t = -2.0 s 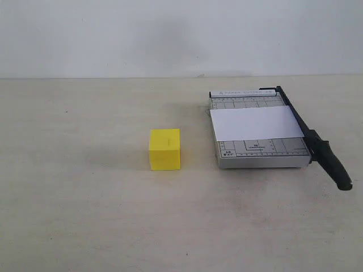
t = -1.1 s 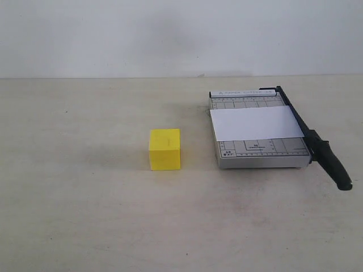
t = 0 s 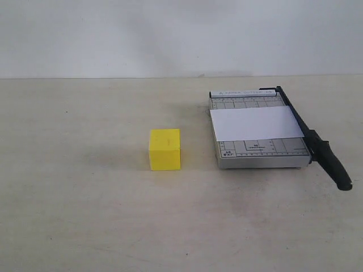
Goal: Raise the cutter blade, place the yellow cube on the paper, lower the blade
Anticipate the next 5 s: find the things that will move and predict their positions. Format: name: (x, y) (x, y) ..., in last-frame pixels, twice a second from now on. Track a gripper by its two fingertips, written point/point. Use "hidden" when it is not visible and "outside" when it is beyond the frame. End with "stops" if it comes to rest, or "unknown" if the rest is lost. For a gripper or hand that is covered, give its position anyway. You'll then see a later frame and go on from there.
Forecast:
black cutter blade with handle: (318, 144) (318, 144) (322, 131) (325, 117) (329, 97) stops
robot's left gripper: outside outside outside outside outside outside outside outside outside (129, 51)/(131, 51) (221, 111)/(223, 112)
robot's right gripper: outside (332, 131)/outside (326, 159)/(355, 161) (342, 147)/(356, 147) outside outside outside outside outside outside outside

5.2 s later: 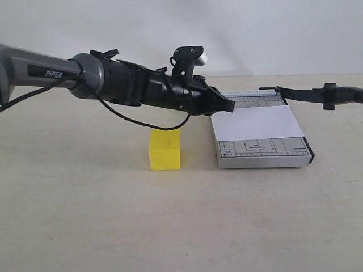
white paper sheet: (255, 123) (258, 123) (261, 123) (269, 121) (272, 120) stops
robot's left gripper: (229, 105)/(230, 105) (238, 116)/(240, 117) (247, 128)/(249, 129) (256, 126)/(257, 126) (263, 104)/(264, 105) (240, 64)/(242, 63) (171, 67)/(173, 67) (117, 85)/(119, 85) (95, 106)/(139, 111) (91, 133)/(140, 124) (145, 121)/(188, 116)

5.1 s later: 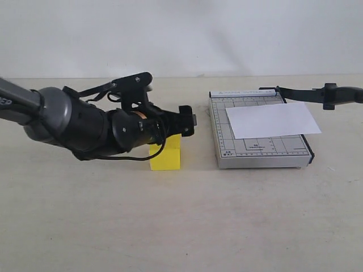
yellow cube: (164, 149) (167, 159) (156, 150) (173, 124) (190, 99) (213, 84) (252, 106) (249, 112) (251, 111) stops
robot's left gripper: (149, 126)/(192, 121) (167, 143)/(195, 142) (157, 127)/(182, 134) (149, 148)/(178, 166) (148, 144)/(172, 157) (230, 62)/(253, 76) (252, 92)/(270, 109) (249, 97)/(268, 114) (251, 93)/(271, 111) (251, 73)/(278, 94) (244, 51)/(246, 52)

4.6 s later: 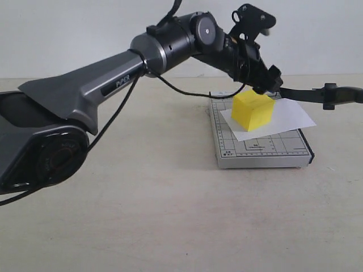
robot's left gripper: (253, 63)/(280, 83) (242, 51)/(244, 51) (236, 35)/(239, 35) outside outside outside outside outside outside stops
robot's right gripper: outside outside outside outside outside outside outside outside outside outside (352, 71)/outside

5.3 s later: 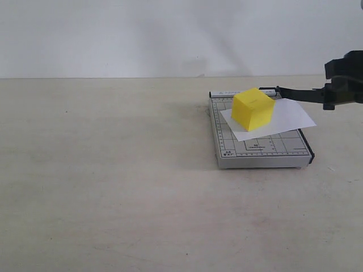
black cutter blade with handle: (329, 95) (328, 100) (323, 125) (319, 140) (318, 143) stops
robot's right gripper: (351, 75)/outside (360, 88)/outside (346, 137)/(359, 137) (341, 157)/(355, 158) (340, 160)/(353, 161) (338, 166)/(351, 167) (337, 168)/(352, 169) (340, 194)/outside outside outside outside

